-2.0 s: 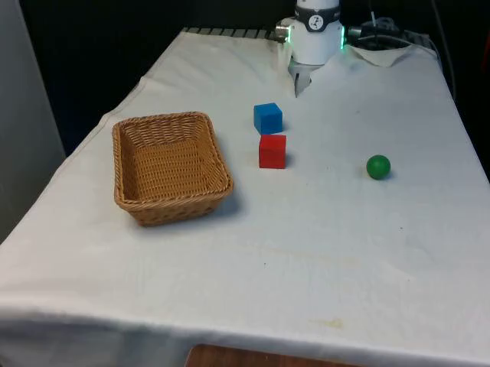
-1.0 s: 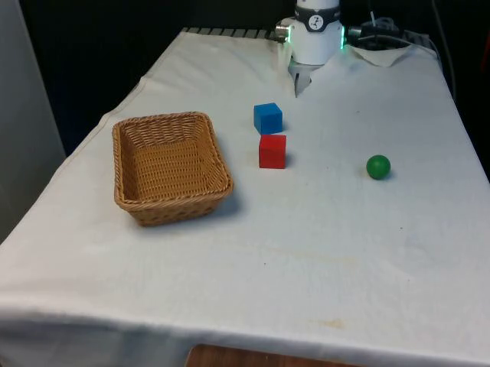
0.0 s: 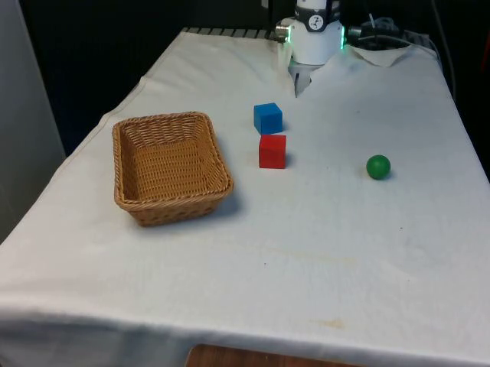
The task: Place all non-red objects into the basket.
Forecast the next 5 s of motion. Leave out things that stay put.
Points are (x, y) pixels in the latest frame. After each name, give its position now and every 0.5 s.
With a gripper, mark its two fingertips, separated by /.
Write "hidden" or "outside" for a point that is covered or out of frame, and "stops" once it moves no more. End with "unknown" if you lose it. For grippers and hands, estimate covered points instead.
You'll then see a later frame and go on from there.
black robot gripper: (269, 25)/(328, 24) (265, 41)/(320, 41) (262, 58)/(316, 58) (263, 72)/(316, 71) (285, 82)/(338, 79) (308, 94)/(361, 90) (331, 111)/(384, 106) (348, 130)/(402, 126) (349, 149)/(403, 146) (351, 160)/(404, 158) (357, 171)/(401, 168)

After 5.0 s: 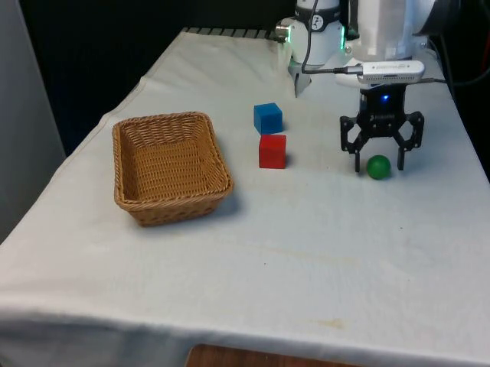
green ball: (378, 167) (378, 166) (377, 149) (363, 141) (336, 136) (308, 137) (277, 140) (242, 142) (212, 144) (193, 154) (187, 164)
black robot gripper: (358, 171)/(400, 169) (364, 173)/(393, 172) (362, 156)/(392, 155) (347, 149)/(379, 148) (321, 144)/(352, 144) (293, 145)/(324, 146) (262, 147)/(293, 149) (227, 149)/(257, 151) (196, 150)/(226, 153) (178, 159)/(208, 162) (165, 163)/(205, 169)

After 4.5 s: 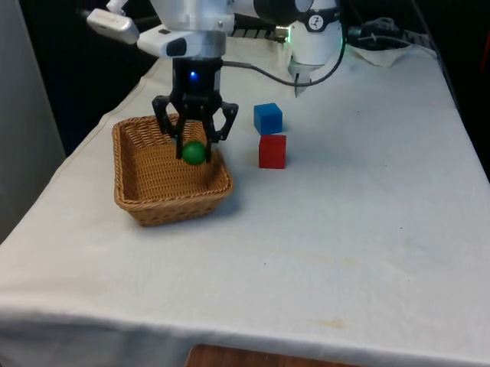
green ball: (194, 153) (187, 164) (181, 174) (182, 177) (189, 175) (197, 173) stops
black robot gripper: (179, 158)/(208, 161) (166, 163)/(205, 168) (152, 168)/(203, 175) (146, 152)/(199, 159) (151, 122)/(205, 126) (160, 88)/(213, 90) (179, 75)/(232, 74) (200, 66)/(252, 61) (219, 63)/(269, 57) (233, 66)/(281, 60) (244, 72)/(290, 67)

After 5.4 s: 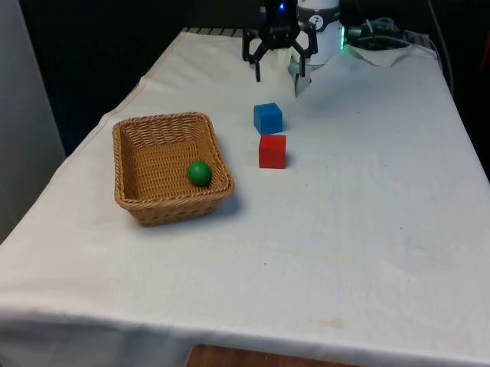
blue cube: (268, 119) (268, 119) (268, 119) (268, 119) (268, 118) (267, 117) (267, 113) (268, 95) (263, 81) (248, 74) (227, 86)
black robot gripper: (258, 81)/(302, 76) (261, 96)/(304, 93) (254, 103)/(297, 101) (249, 112)/(291, 110) (249, 119)/(287, 117) (251, 120)/(283, 118) (254, 117)/(280, 116) (255, 101)/(282, 99) (249, 87)/(278, 85) (234, 81)/(264, 78) (213, 92)/(243, 90)

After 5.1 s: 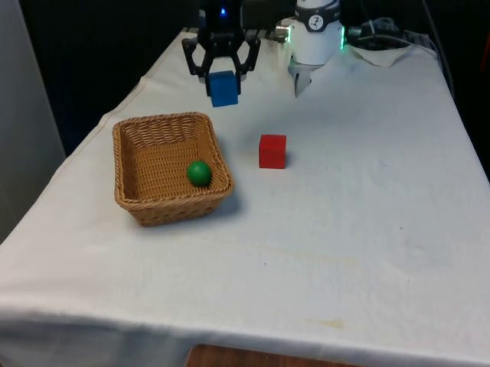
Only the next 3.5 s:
blue cube: (223, 89) (203, 103) (182, 117) (177, 132) (175, 138) stops
black robot gripper: (208, 96)/(239, 93) (188, 109)/(218, 109) (168, 123)/(198, 124) (161, 135)/(194, 135) (149, 136)/(198, 138) (149, 128)/(198, 130) (168, 115)/(219, 116) (198, 116)/(248, 116)

